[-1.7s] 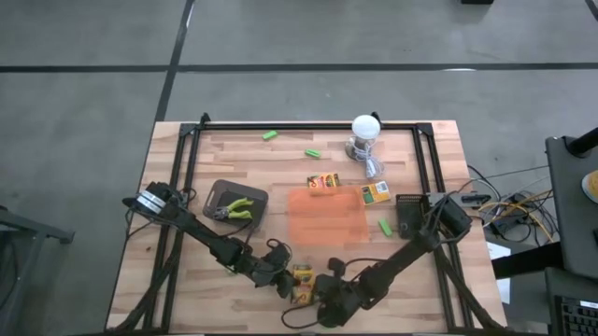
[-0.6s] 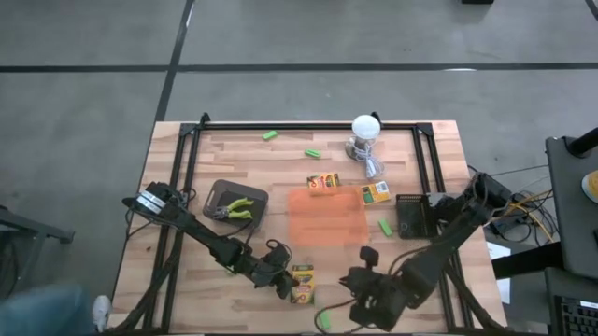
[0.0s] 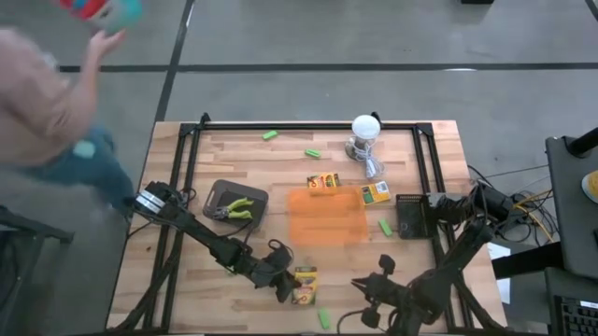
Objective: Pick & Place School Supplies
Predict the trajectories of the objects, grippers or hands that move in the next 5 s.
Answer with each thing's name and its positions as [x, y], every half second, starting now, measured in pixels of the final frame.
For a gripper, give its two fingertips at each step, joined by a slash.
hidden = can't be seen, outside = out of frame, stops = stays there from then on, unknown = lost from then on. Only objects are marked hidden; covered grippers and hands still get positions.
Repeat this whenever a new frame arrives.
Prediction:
yellow crayon box: [305, 286] [306, 274] [299, 246] [290, 217] [296, 202] [298, 188] [304, 200] [309, 211] [311, 215] [310, 217] [307, 219]
robot's left gripper: [300, 282]/[302, 285] [304, 275]/[305, 277] [294, 244]/[295, 246] [285, 216]/[286, 218] [292, 201]/[292, 203] [293, 181]/[294, 183] [301, 200]/[302, 201] [307, 210]/[309, 210] [308, 210]/[310, 211] [305, 210]/[309, 211] [305, 215]/[310, 216]

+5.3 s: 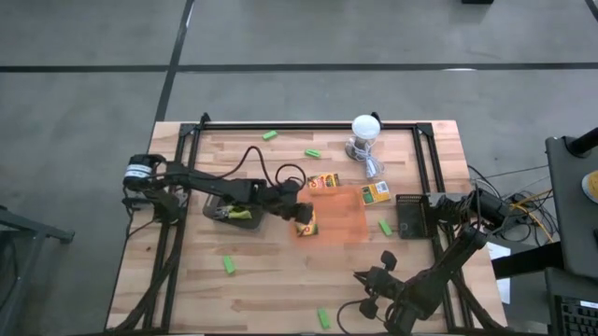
robot's left gripper: [306, 214]/[312, 215] [315, 210]/[320, 212] [333, 199]/[335, 205] [321, 186]/[322, 194] [306, 182]/[306, 189] [298, 175]/[299, 180] [301, 163]/[303, 167] [303, 167]/[306, 171] [303, 169]/[306, 172] [303, 174]/[306, 177] [301, 182]/[304, 185]
robot's right gripper: [353, 275]/[354, 273] [354, 274]/[355, 272] [354, 273]/[355, 272] [353, 273]/[354, 272] [358, 226]/[359, 225] [353, 190]/[355, 189] [354, 174]/[355, 174] [351, 181]/[352, 180] [354, 178]/[355, 178] [361, 180]/[363, 179] [362, 179]/[363, 178]

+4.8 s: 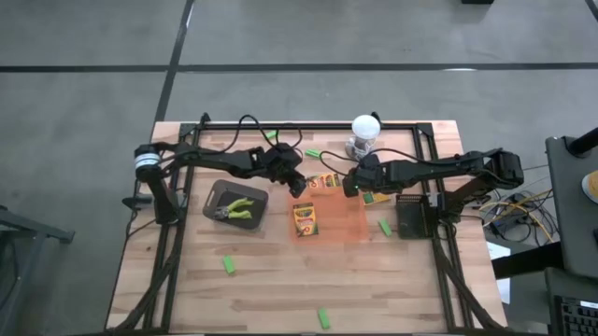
yellow crayon box: [306, 219] [307, 227] [314, 247] [319, 260] stops
translucent orange tray: [328, 216] [329, 221] [333, 235] [336, 245] stops
robot's left gripper: [303, 177]/[306, 180] [302, 188]/[304, 191] [304, 220]/[305, 224] [309, 211]/[311, 213] [310, 172]/[313, 172] [307, 172]/[311, 172] [305, 175]/[309, 174] [303, 175]/[307, 175] [305, 176]/[309, 175] stops
robot's right gripper: [362, 179]/[364, 178] [361, 178]/[363, 178] [361, 178]/[362, 178] [348, 185]/[349, 184] [344, 178]/[346, 178] [342, 171]/[343, 170] [340, 182]/[341, 181] [335, 179]/[336, 179] stops

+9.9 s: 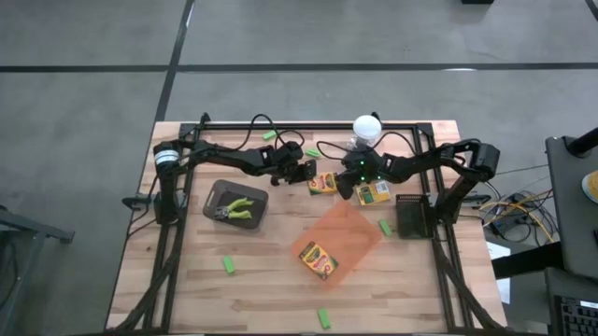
robot's left gripper: [308, 179]/[312, 178] [306, 181]/[310, 180] [306, 181]/[310, 180] [304, 183]/[308, 182] [308, 187]/[312, 186] [313, 187]/[317, 186] stops

